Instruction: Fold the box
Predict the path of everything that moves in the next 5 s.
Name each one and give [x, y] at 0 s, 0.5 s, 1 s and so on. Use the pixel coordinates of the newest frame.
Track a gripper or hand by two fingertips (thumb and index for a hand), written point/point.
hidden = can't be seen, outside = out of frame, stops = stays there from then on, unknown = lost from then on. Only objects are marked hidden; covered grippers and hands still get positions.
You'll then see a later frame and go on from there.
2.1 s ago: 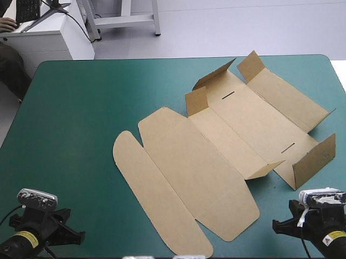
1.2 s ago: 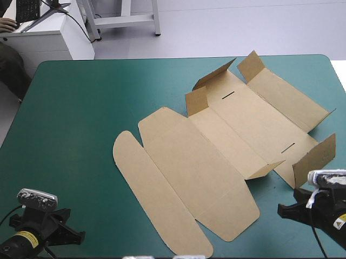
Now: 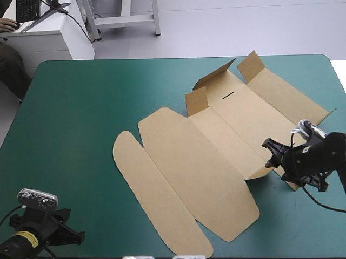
brown cardboard box: [222, 153] [222, 153] [222, 153] [222, 156] [221, 157] [212, 156] [177, 166] [165, 173] [166, 176] stops
right gripper: [266, 166]/[283, 180] [257, 172]/[271, 184] [259, 165]/[268, 173] [268, 166]/[271, 168] [268, 147]/[271, 148] [245, 120]/[247, 120] [193, 117]/[194, 115] [169, 121]/[170, 118] [167, 122]/[168, 113] [181, 107]/[186, 91] [222, 106]/[235, 92]

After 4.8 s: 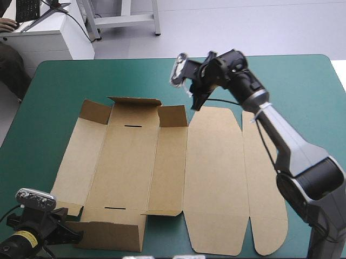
left gripper: [32, 211]/[65, 213] [32, 211]/[65, 213] [35, 200]/[67, 202] [46, 172]/[75, 176] [56, 144]/[82, 150] [53, 128]/[74, 135] [27, 132]/[40, 137] [1, 136]/[7, 139] [5, 141]/[18, 135] [45, 166]/[52, 160] [71, 173]/[80, 170]
right gripper: [192, 96]/[200, 77] [253, 117]/[272, 107] [291, 136]/[316, 131] [292, 150]/[316, 146] [292, 164]/[316, 162] [292, 173]/[316, 171] stops

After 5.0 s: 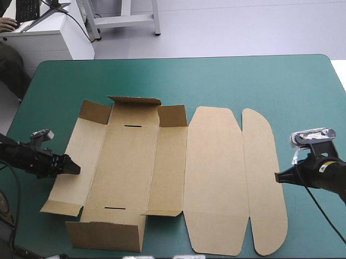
brown cardboard box: [167, 176] [167, 176] [168, 175] [172, 167] [182, 167] [196, 169] [211, 170] [217, 170] stops
left gripper: [72, 173]/[81, 170] [81, 173]/[88, 170] [83, 174]/[87, 172] [93, 144]/[97, 142] [132, 118]/[137, 118] [166, 105]/[169, 103] [186, 106]/[188, 103] [193, 111]/[194, 106] stops
right gripper: [290, 172]/[314, 170] [290, 172]/[314, 170] [290, 172]/[314, 170] [290, 172]/[314, 170] [290, 172]/[314, 170] [290, 172]/[314, 170] [291, 172]/[315, 170] [297, 166]/[321, 164] [303, 152]/[326, 150] [308, 135]/[331, 133] [314, 118]/[335, 116]

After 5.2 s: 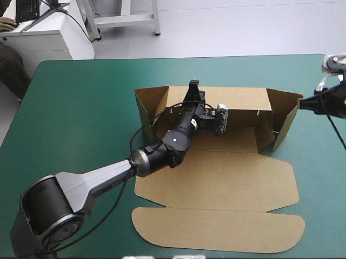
brown cardboard box: [217, 170] [217, 170] [216, 170] [215, 170] [212, 170] [209, 170] [208, 170] [210, 168] [212, 166] [214, 165] [216, 164]
right gripper: [316, 111]/[336, 109] [288, 85]/[307, 86] [280, 94]/[298, 96] [275, 111]/[292, 114] [270, 119]/[285, 123] [265, 128]/[278, 132] [259, 133]/[271, 137] [254, 123]/[264, 129] [250, 116]/[259, 122] [248, 115]/[257, 117] [247, 113]/[257, 113]
human hand: [14, 20]/[17, 24] [12, 20]/[16, 23] [12, 21]/[16, 23] [16, 11]/[23, 6] [17, 11]/[24, 6] [18, 10]/[25, 5] [19, 10]/[25, 4] [19, 10]/[25, 4] [19, 12]/[25, 6] [19, 18]/[24, 11] [18, 22]/[24, 15]

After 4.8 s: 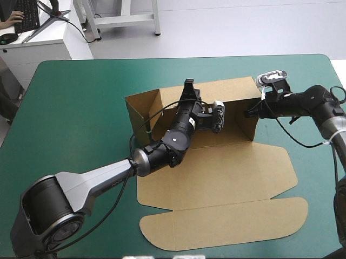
brown cardboard box: [215, 164] [218, 164] [221, 163] [219, 156] [213, 168] [206, 177] [202, 175] [200, 170] [198, 167] stops
left gripper: [190, 108]/[191, 104] [204, 111]/[208, 100] [217, 113]/[224, 95] [189, 95]/[198, 70] [80, 80]/[102, 75] [25, 90]/[50, 95] [24, 98]/[48, 103] [29, 100]/[52, 106] [31, 101]/[55, 107] [32, 102]/[55, 108] [33, 103]/[56, 109]
right gripper: [247, 114]/[256, 114] [247, 112]/[257, 112] [248, 110]/[258, 110] [249, 96]/[260, 99] [249, 106]/[257, 107] [242, 117]/[249, 117] [240, 109]/[250, 108] [241, 94]/[257, 92] [243, 88]/[263, 87] [235, 107]/[254, 106] [230, 121]/[247, 119]

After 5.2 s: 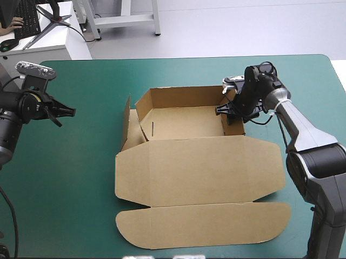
brown cardboard box: [198, 167] [199, 166] [207, 147] [216, 114] [214, 122] [211, 129] [204, 138] [196, 148] [188, 158] [180, 161] [174, 162]
left gripper: [34, 104]/[57, 110] [36, 104]/[59, 110] [36, 103]/[59, 109] [52, 99]/[68, 108] [88, 96]/[91, 108] [116, 91]/[117, 98] [126, 93]/[128, 96] [130, 99]/[133, 98] [134, 104]/[138, 99] [128, 109]/[133, 105] [119, 114]/[125, 111]
right gripper: [229, 124]/[245, 122] [234, 122]/[240, 121] [245, 102]/[252, 102] [269, 78]/[276, 78] [266, 85]/[273, 85] [260, 90]/[268, 90] [249, 95]/[256, 95] [235, 99]/[242, 98] [222, 103]/[229, 102] [214, 105]/[220, 104] [207, 106]/[213, 105]

